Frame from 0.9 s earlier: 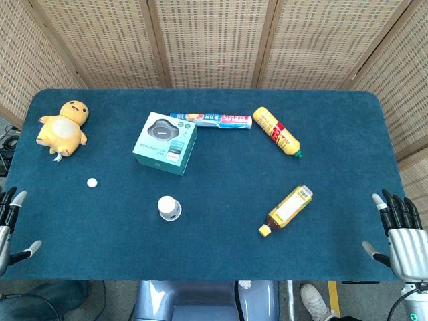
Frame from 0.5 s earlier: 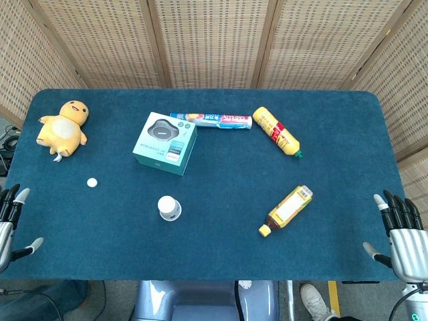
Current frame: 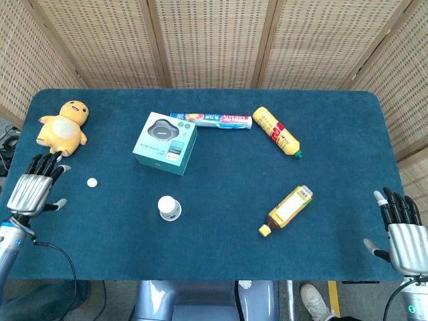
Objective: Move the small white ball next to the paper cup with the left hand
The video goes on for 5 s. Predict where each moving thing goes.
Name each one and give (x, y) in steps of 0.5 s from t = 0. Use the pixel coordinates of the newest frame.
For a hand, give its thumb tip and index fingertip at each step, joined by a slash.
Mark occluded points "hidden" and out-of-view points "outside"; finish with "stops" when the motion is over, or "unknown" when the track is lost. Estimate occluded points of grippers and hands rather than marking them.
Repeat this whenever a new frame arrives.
small white ball: (92, 183) (92, 183) (92, 183) (92, 183) (93, 181) (94, 175) (130, 183) (176, 193) (198, 209) (193, 209) (188, 209)
left hand: (65, 201)/(70, 168) (80, 192)/(85, 170) (88, 188)/(93, 172) (88, 188)/(92, 175) (90, 186)/(94, 175) (92, 180)/(94, 169) (126, 187)/(132, 176) (170, 197)/(179, 186) (193, 213)/(202, 203) (189, 213)/(198, 203) (184, 213)/(193, 203)
right hand: (366, 240)/(376, 193) (365, 239)/(375, 192) (365, 239)/(374, 191) (365, 239)/(374, 191) (366, 238)/(375, 191) (365, 239)/(374, 191) (367, 237)/(377, 189) (369, 236)/(381, 189) stops

